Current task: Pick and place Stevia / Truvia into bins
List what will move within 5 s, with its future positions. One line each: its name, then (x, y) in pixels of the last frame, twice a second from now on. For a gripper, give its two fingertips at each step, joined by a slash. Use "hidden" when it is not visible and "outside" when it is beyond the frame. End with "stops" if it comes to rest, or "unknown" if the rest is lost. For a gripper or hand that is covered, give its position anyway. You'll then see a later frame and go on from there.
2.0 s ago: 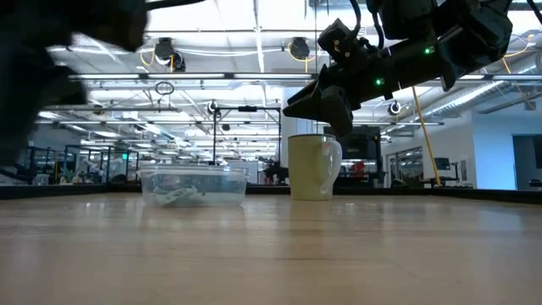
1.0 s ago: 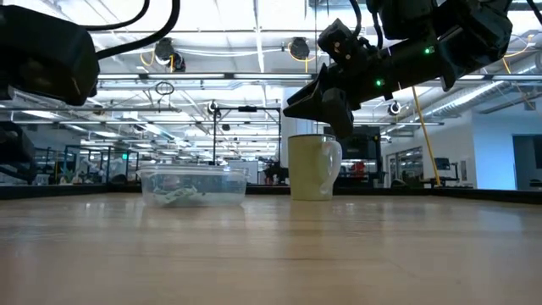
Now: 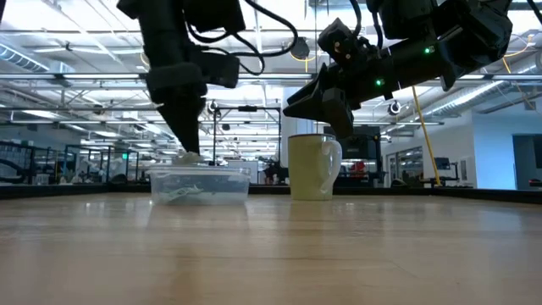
sweetener packet: (188, 159) (208, 176) (206, 184) stops
robot's left gripper: (194, 158)/(194, 158) (214, 165)/(214, 165) (213, 168)/(214, 170) (260, 142)/(262, 142) (280, 123)/(283, 121) (293, 111)/(295, 109) (299, 106)/(302, 106) (305, 99)/(309, 97) stops
robot's right gripper: (285, 112)/(289, 103) (286, 116)/(290, 107) (288, 114)/(290, 103) (381, 73)/(370, 72) outside outside outside outside outside outside outside

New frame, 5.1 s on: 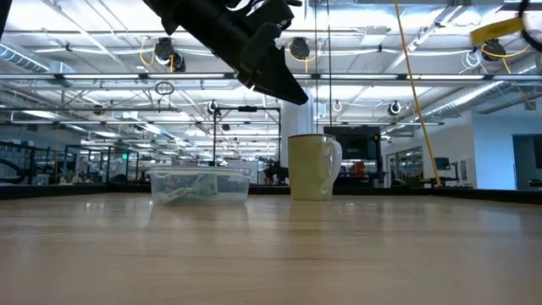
sweetener packet: hidden (337, 150) (235, 120) (238, 170) (231, 191) (227, 196) stops
robot's left gripper: (303, 100)/(307, 98) (251, 80)/(255, 83) (208, 26)/(215, 27) (206, 34)/(212, 34) (205, 38)/(210, 38) (205, 42)/(211, 40) (226, 79)/(229, 76) (237, 90)/(241, 88) (241, 86)/(245, 82) (241, 86)/(245, 82) (241, 78)/(246, 74)
robot's right gripper: outside (355, 135)/(355, 135) (252, 114)/(252, 114) (250, 157)/(250, 157) (242, 150)/(243, 147) (280, 117)/(276, 113) (439, 96)/(411, 104) outside/(523, 53) outside outside (482, 148)/(478, 148)

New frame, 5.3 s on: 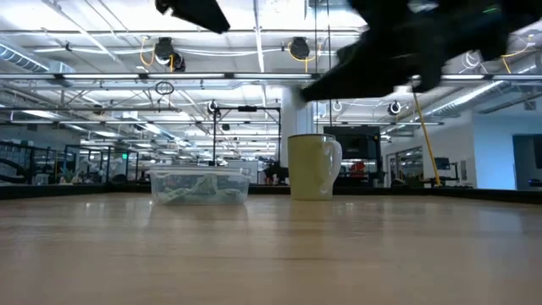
sweetener packet: (205, 185) (201, 187) (194, 191) stops
sweetener packet: (296, 96) (221, 146) (207, 184) (207, 189) stops
robot's left gripper: (226, 36)/(231, 33) (204, 35)/(209, 35) (198, 47)/(202, 48) (196, 49)/(201, 49) (158, 48)/(161, 49) (123, 57)/(123, 51) (134, 71)/(128, 61) (135, 104)/(131, 97) (137, 110)/(136, 107) stops
robot's right gripper: (305, 93)/(305, 93) (220, 141)/(220, 141) (214, 168)/(214, 166) (231, 128)/(231, 123) (337, 52)/(337, 52) (406, 48)/(402, 55) (432, 71)/(427, 79) (434, 85)/(427, 93) (447, 77)/(437, 84) (470, 59)/(452, 69) (467, 71)/(451, 81)

